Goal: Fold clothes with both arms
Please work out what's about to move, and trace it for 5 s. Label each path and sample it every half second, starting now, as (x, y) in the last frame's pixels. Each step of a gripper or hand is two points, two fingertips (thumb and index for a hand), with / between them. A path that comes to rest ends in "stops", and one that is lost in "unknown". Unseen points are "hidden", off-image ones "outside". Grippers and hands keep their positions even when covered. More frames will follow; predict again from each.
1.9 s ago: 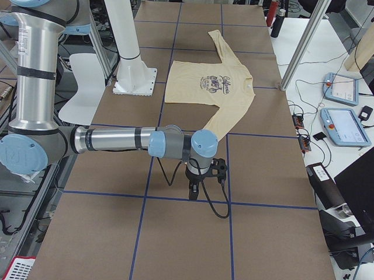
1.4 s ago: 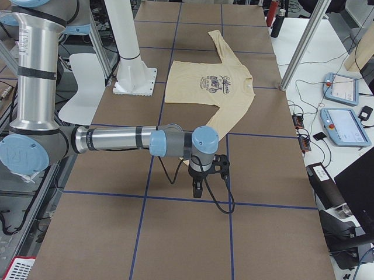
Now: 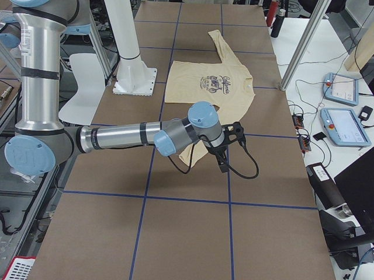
robot's right gripper: (221, 148)/(227, 167) (218, 136)/(220, 153) (204, 141)/(204, 157) (199, 150)/(199, 162) (196, 155)/(196, 165) (195, 158)/(195, 167) (193, 159)/(194, 168) (193, 161)/(193, 167) (192, 163)/(192, 167) (192, 160)/(192, 160) (202, 135)/(202, 135)

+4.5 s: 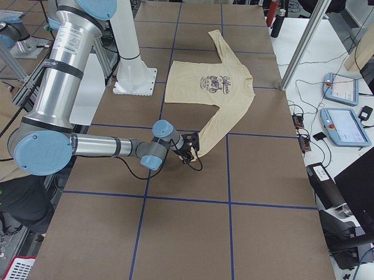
pale yellow long-sleeved shirt: (214, 90) (214, 88) (214, 86) (214, 83) stops
green-handled reacher tool: hidden hidden hidden (66, 142) (71, 137) (75, 133) (73, 142) (71, 150) (70, 156) hidden hidden
hand on the left: outside outside outside (58, 129)/(61, 134) (63, 129)/(67, 134) (66, 131)/(71, 135) (55, 146)/(56, 151) (43, 161)/(41, 167) (36, 171)/(31, 177) stops
hand on the right: outside outside outside (64, 127)/(70, 131) (69, 123)/(74, 129) (73, 121)/(78, 128) (71, 132)/(76, 139) (68, 144)/(74, 151) (67, 152)/(72, 159) outside outside
robot's left gripper: outside outside outside outside outside outside outside outside (226, 11)/(221, 17) (222, 19)/(217, 25) (217, 22)/(212, 28)
robot's right gripper: (192, 160)/(192, 160) (203, 134)/(203, 134) (224, 94)/(224, 94) (237, 62)/(237, 62) (238, 45)/(238, 45) (234, 39)/(233, 39) (235, 29)/(232, 36) (240, 35)/(238, 43) (241, 58)/(241, 68) (228, 93)/(232, 105) (218, 118)/(223, 133)

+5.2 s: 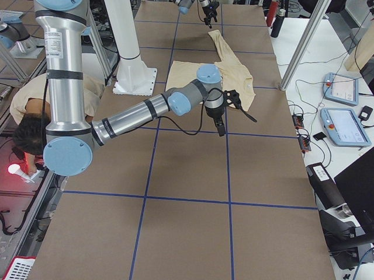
hand on the left: (35, 171)/(31, 176) (33, 169)/(29, 174) (31, 167)/(27, 172) (30, 166)/(26, 170) outside outside outside outside outside outside outside
robot's left gripper: (216, 23)/(210, 29) (213, 28)/(209, 33) (213, 29)/(209, 33) (212, 31)/(208, 35) (212, 32)/(209, 35) (212, 32)/(209, 35) (211, 33)/(211, 33) (210, 34)/(210, 34) (222, 36)/(222, 36) (231, 45)/(231, 45) (230, 72)/(230, 72)

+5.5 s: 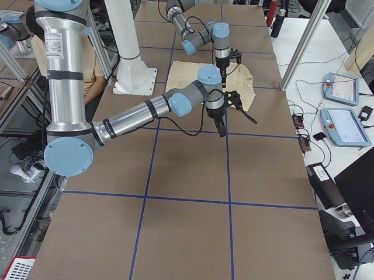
green-handled reacher tool: hidden hidden hidden (42, 159) (17, 161) (41, 159) (67, 157) (74, 157) stops
hand on the left: outside outside outside (51, 111)/(57, 115) (39, 121)/(46, 123) (50, 122)/(57, 124) (63, 122)/(70, 125) (68, 123)/(74, 125) stops
hand on the right: outside outside outside (61, 118)/(61, 123) (61, 118)/(63, 123) (64, 120)/(67, 126) (68, 121)/(73, 130) (69, 122)/(74, 131) stops
robot's left gripper: (224, 85)/(224, 87) (223, 77)/(221, 84) (214, 56)/(210, 61) (201, 41)/(197, 46) (186, 49)/(184, 54) (178, 57)/(177, 60) (177, 61)/(177, 63) (177, 61)/(176, 64) stops
robot's right gripper: (217, 121)/(222, 136) (220, 110)/(223, 124) (209, 93)/(209, 106) (188, 87)/(187, 99) (179, 87)/(176, 98) stops

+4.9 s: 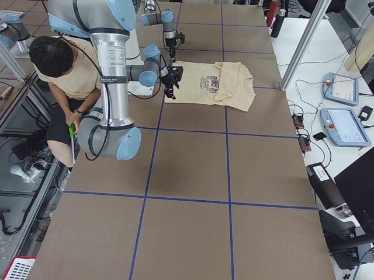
pale yellow long-sleeved shirt: (211, 85) (211, 85) (211, 85) (211, 85) (211, 84) (211, 84) (204, 79) (202, 79) (202, 81) (205, 81) (210, 81)
robot's left gripper: (174, 63)/(174, 63) (174, 63)/(174, 63) (174, 63)/(174, 63) (174, 63)/(174, 63) (174, 63)/(174, 63) (174, 62)/(174, 62) (169, 51)/(169, 51) (161, 36)/(161, 36) (172, 46)/(172, 46) (193, 44)/(193, 44) (206, 36)/(206, 36)
robot's right gripper: (178, 87)/(175, 99) (174, 90)/(171, 101) (169, 98)/(168, 102) (167, 99)/(166, 103) (167, 99)/(166, 103) (168, 99)/(168, 99) (169, 84)/(169, 84) (160, 72)/(160, 72) (173, 75)/(173, 75) (194, 74)/(194, 74) (206, 70)/(206, 70)

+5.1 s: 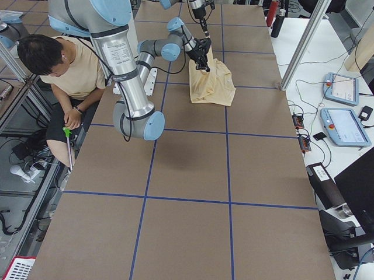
hand on the left: (65, 124)/(70, 128) (65, 124)/(70, 128) (66, 124)/(70, 128) (66, 123)/(71, 128) (67, 123)/(71, 128) (67, 123)/(71, 128) (67, 123)/(72, 128) (67, 122)/(72, 127) (59, 122)/(67, 126) (56, 127)/(58, 129) (55, 133)/(51, 132)
robot's left gripper: (207, 36)/(207, 36) (218, 48)/(218, 48) (224, 56)/(224, 56) (226, 55)/(226, 55) (227, 53)/(227, 55) (220, 47)/(219, 53) (201, 55)/(199, 60) (194, 59)/(192, 64) (194, 62)/(193, 65) (194, 64)/(193, 65) (200, 61)/(200, 61)
robot's right gripper: (208, 71)/(208, 71) (222, 79)/(222, 79) (228, 90)/(228, 90) (232, 92)/(232, 92) (233, 91)/(233, 94) (232, 87)/(231, 96) (227, 91)/(228, 102) stops

